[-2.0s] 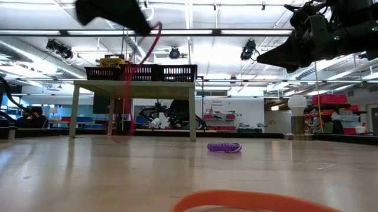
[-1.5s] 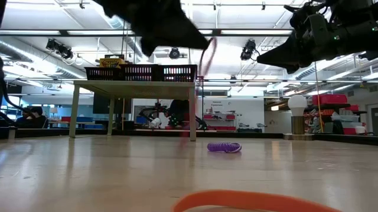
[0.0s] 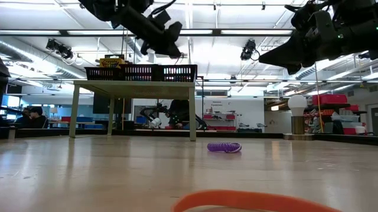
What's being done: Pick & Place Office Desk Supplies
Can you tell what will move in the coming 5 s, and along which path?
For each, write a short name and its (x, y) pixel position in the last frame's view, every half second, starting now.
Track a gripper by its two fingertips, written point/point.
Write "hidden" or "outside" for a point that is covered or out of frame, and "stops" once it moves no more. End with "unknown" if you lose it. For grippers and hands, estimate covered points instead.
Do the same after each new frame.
robot's left gripper: (180, 54)/(180, 54) (172, 58)/(176, 56) (182, 56)/(187, 54) (176, 57)/(178, 57) (172, 35)/(172, 35) (165, 44)/(165, 44) (162, 67)/(162, 67) (164, 70)/(164, 70) (165, 66)/(165, 65) (165, 66)/(165, 65) (162, 71)/(162, 65)
robot's right gripper: (258, 59)/(258, 59) (258, 58)/(258, 58) (258, 56)/(258, 56) (258, 56)/(257, 56) (257, 53)/(257, 53) (259, 67)/(259, 68) (304, 106)/(303, 107) outside outside outside (246, 64)/(246, 64)

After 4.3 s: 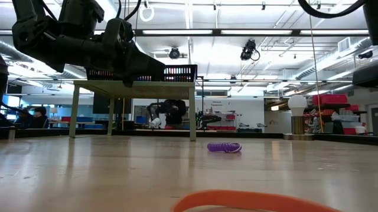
red rubber band: hidden (260, 107) (238, 103) (204, 93) (188, 77) (182, 53) (179, 40) (177, 69) hidden hidden hidden
robot's left gripper: (165, 67)/(165, 66) (163, 64)/(163, 61) (192, 77)/(196, 65) (209, 65)/(216, 55) (199, 55)/(199, 55) (177, 22)/(177, 21) (178, 25)/(178, 25) (177, 61)/(179, 60) (171, 50)/(177, 46) (180, 33)/(179, 31) (168, 42)/(168, 41)
robot's right gripper: outside (292, 74)/(292, 74) (215, 62)/(215, 62) (203, 51)/(203, 51) (206, 47)/(208, 47) (223, 74)/(224, 74) (215, 69)/(216, 69) (215, 69)/(215, 69) (214, 69)/(214, 69) (211, 62)/(212, 62) (215, 61)/(215, 61)

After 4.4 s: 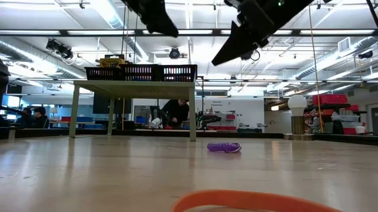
purple spiral hair tie: (224, 147) (224, 147) (224, 147) (222, 142) (216, 128) (209, 115) (204, 100) (202, 83) (190, 71) (173, 62) (153, 31)
robot's left gripper: (176, 38)/(177, 35) (172, 39)/(172, 39) (162, 66)/(162, 65) (165, 91)/(166, 89) (166, 96)/(167, 91) (165, 96)/(167, 92) (172, 89)/(176, 80) (187, 92)/(195, 79) (196, 81)/(197, 80) (179, 74)/(180, 73) (151, 27)/(152, 26)
robot's right gripper: (212, 64)/(213, 64) (211, 62)/(211, 62) (247, 94)/(247, 95) (234, 135)/(237, 138) (218, 148)/(219, 148) (215, 132)/(215, 132) (210, 95)/(211, 94) (206, 79)/(206, 78) (200, 74)/(201, 74) (197, 81)/(203, 77) (190, 89)/(191, 89)

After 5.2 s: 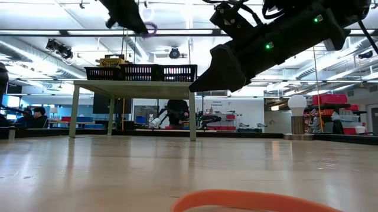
yellow rubber band: hidden hidden hidden hidden hidden hidden hidden hidden hidden (66, 133) (95, 140)
robot's left gripper: (147, 34)/(147, 33) (145, 65)/(147, 63) (146, 53)/(150, 50) (159, 33)/(159, 32) (162, 15)/(162, 14) (72, 27)/(71, 22) outside outside outside outside (127, 122)/(127, 122)
robot's right gripper: (190, 89)/(190, 89) (190, 89)/(190, 89) (190, 86)/(191, 85) (224, 78)/(224, 78) (235, 73)/(235, 73) (235, 75)/(235, 75) (233, 77)/(233, 77) (232, 74)/(232, 74) (231, 69)/(231, 69) (229, 63)/(229, 63) (234, 73)/(234, 73)

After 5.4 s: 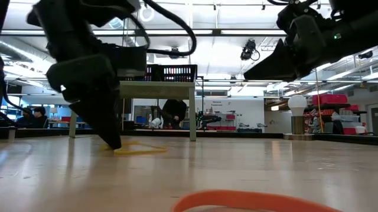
yellow rubber band: (134, 148) (135, 150) (144, 150) (150, 140) (162, 81) (168, 51) hidden hidden hidden hidden hidden
robot's left gripper: (118, 148)/(118, 148) (123, 144)/(116, 149) (134, 145)/(125, 150) (134, 137)/(134, 137) (156, 44)/(156, 44) (180, 7)/(180, 7) (180, 45)/(180, 45) (178, 52)/(180, 51) (169, 47)/(172, 45) (178, 35)/(178, 34) (176, 50)/(176, 50)
robot's right gripper: (244, 77)/(244, 77) (250, 74)/(250, 74) (250, 73)/(250, 73) (250, 73)/(250, 73) (250, 72)/(250, 72) (250, 72)/(250, 72) (250, 72)/(250, 72) (250, 72)/(250, 72) (249, 71)/(249, 71) (249, 69)/(249, 69) (246, 62)/(246, 62)

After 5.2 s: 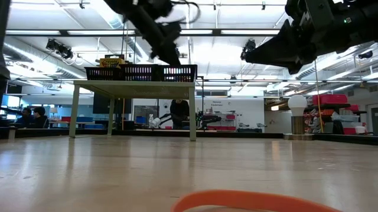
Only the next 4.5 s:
green cardboard box: hidden hidden hidden hidden hidden hidden hidden (5, 141) (29, 140) (34, 140)
robot's left gripper: (180, 65)/(180, 65) (183, 80)/(183, 80) (179, 82)/(179, 82) (177, 55)/(177, 55) (170, 24)/(170, 23) (108, 39)/(107, 37) outside outside (62, 100)/(53, 99) outside

